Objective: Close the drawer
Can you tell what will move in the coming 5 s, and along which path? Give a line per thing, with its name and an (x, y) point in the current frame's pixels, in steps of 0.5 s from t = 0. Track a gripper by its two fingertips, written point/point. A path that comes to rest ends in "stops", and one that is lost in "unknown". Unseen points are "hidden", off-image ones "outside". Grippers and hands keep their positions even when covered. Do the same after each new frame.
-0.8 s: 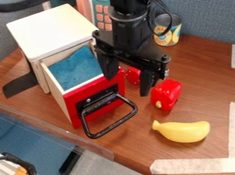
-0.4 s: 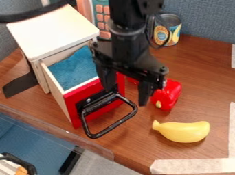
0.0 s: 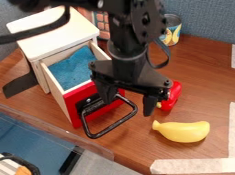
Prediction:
red-fronted wooden drawer: (85, 88) (85, 88) (85, 88) (85, 88) (85, 88) (84, 86) (78, 80) (72, 73) (66, 64) (61, 57) (59, 55)
black robot gripper: (108, 104)/(147, 116) (114, 131)/(153, 133) (117, 150)/(155, 143) (117, 154)/(152, 142) (112, 150)/(145, 136) (109, 148)/(139, 133) (103, 139)/(132, 123) (97, 129)/(124, 114) (89, 118)/(114, 103) (81, 107)/(105, 93) (76, 107)/(101, 93)

